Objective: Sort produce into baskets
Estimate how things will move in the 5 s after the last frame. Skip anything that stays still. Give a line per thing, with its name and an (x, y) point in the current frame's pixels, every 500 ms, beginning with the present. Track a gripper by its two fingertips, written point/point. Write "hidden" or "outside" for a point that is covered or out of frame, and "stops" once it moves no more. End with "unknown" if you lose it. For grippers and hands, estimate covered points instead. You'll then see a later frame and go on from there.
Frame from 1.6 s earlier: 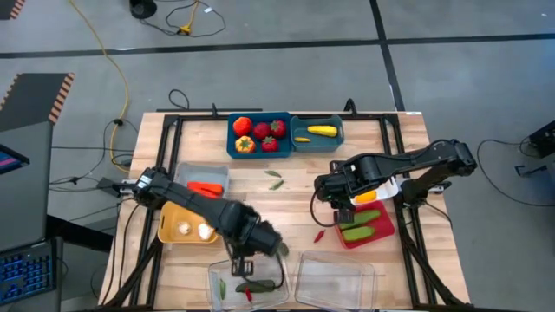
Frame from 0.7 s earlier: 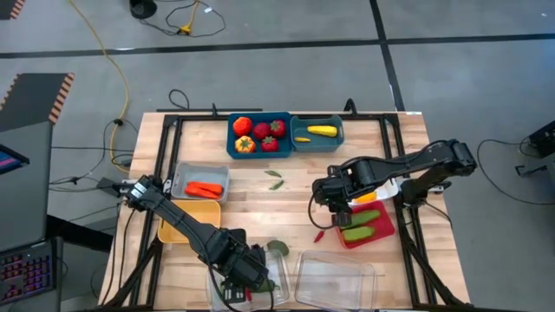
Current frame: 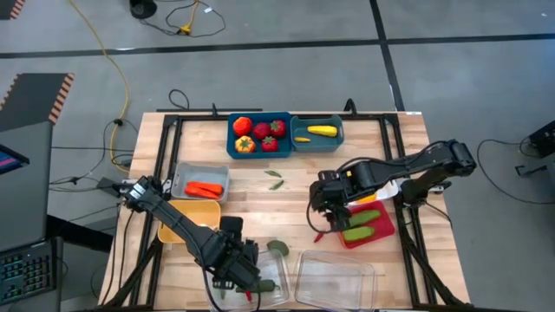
red chili pepper: (319, 236) hidden hidden hidden hidden hidden hidden (272, 244) (265, 258) (265, 266) (266, 269)
robot's left gripper: (235, 244)/(234, 257) (242, 245)/(240, 257) (244, 245)/(242, 257) (244, 245)/(242, 257) (244, 245)/(242, 257) (242, 242)/(241, 255) (237, 217)/(235, 230) (235, 172)/(233, 185) (246, 152)/(244, 164) (258, 154)/(255, 164) (268, 167)/(264, 176)
robot's right gripper: (324, 217)/(321, 201) (324, 229)/(319, 215) (329, 235)/(321, 223) (327, 236)/(320, 226) (324, 232)/(322, 230) (327, 230)/(327, 230) (324, 219)/(324, 218) (290, 238)/(290, 237) (274, 261)/(273, 259) (275, 269)/(272, 264) (300, 256)/(298, 249)

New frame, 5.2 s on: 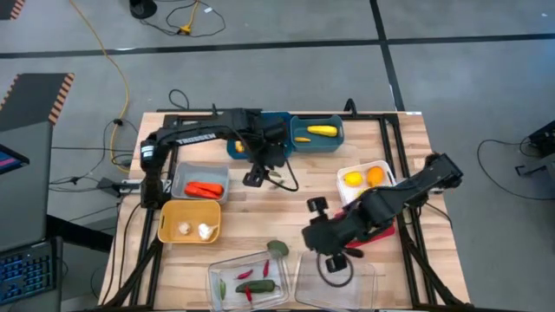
robot's left gripper: (272, 170)/(268, 179) (275, 172)/(273, 181) (276, 169)/(274, 177) (277, 168)/(275, 176) (279, 168)/(277, 176) (273, 173)/(273, 178) (274, 179)/(274, 180) (269, 173)/(269, 173) (255, 221)/(255, 222) (249, 270)/(249, 272) (254, 275)/(253, 286)
robot's right gripper: (309, 245)/(307, 238) (324, 234)/(323, 227) (332, 224)/(331, 217) (330, 219)/(330, 212) stops

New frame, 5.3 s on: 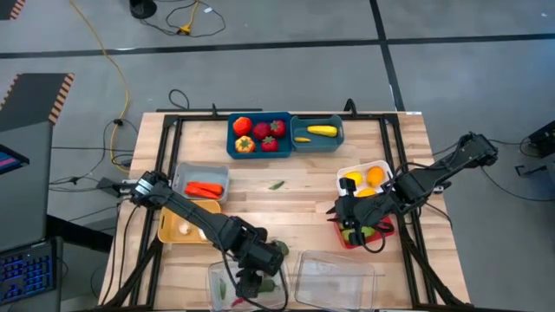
robot's left gripper: (261, 265)/(259, 281) (278, 226)/(275, 245) (285, 184)/(286, 200) (281, 180)/(283, 195) (278, 182)/(279, 190) (279, 187)/(279, 189) (283, 187)/(283, 188) (277, 209)/(277, 210) (267, 244)/(267, 246) (248, 283)/(248, 285) (251, 277)/(250, 292)
robot's right gripper: (329, 221)/(328, 214) (329, 221)/(328, 214) (337, 218)/(336, 212) (342, 203)/(341, 197) (349, 193)/(349, 187) (354, 188)/(354, 182) (354, 189)/(354, 184) (350, 188)/(350, 183) (349, 178)/(349, 173) stops

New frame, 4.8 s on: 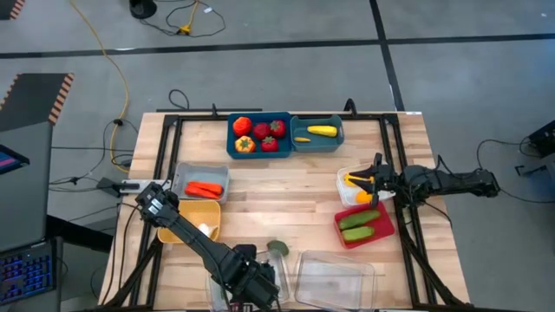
robot's left gripper: (248, 282)/(247, 293) (265, 255)/(262, 272) (282, 218)/(285, 233) (291, 212)/(295, 226) (281, 225)/(283, 243) (287, 225)/(287, 247) (286, 226)/(278, 247) (283, 234)/(268, 251) (283, 239)/(267, 255) stops

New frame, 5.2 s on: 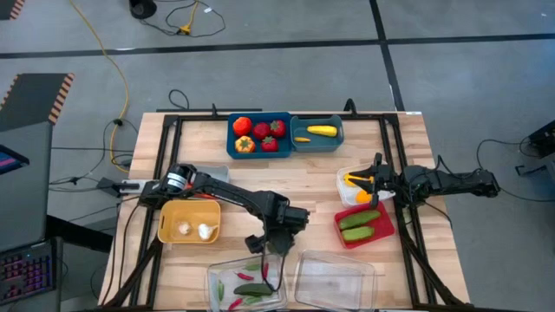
green avocado: (277, 246) (277, 246) (277, 246) (277, 246) (277, 246) (277, 246) (279, 243) (283, 240) (294, 241) (304, 257) (309, 261)
robot's left gripper: (286, 244)/(265, 254) (284, 245)/(262, 253) (287, 246)/(264, 254) (286, 247)/(264, 255) (286, 247)/(265, 255) (285, 246)/(269, 254) (284, 247)/(271, 252) (288, 238)/(276, 245) (300, 237)/(286, 245) (311, 254)/(294, 260) (321, 273)/(304, 280)

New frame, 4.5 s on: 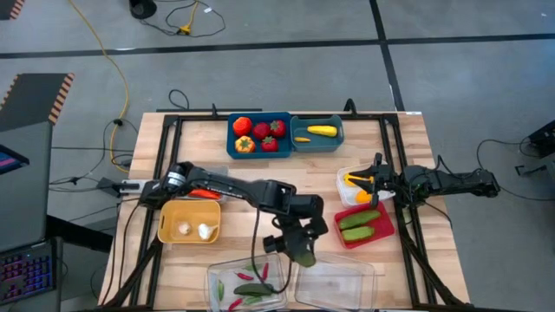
green avocado: (304, 257) (309, 261) (314, 266) (319, 270) (309, 266) stops
robot's left gripper: (311, 254)/(294, 260) (321, 273)/(304, 280) (324, 276)/(309, 285) (328, 267)/(312, 282) (327, 244)/(311, 267) (292, 181)/(288, 210) (248, 148)/(248, 179) (218, 140)/(217, 164) (203, 153)/(203, 159) (192, 147)/(192, 147) (201, 167)/(201, 167)

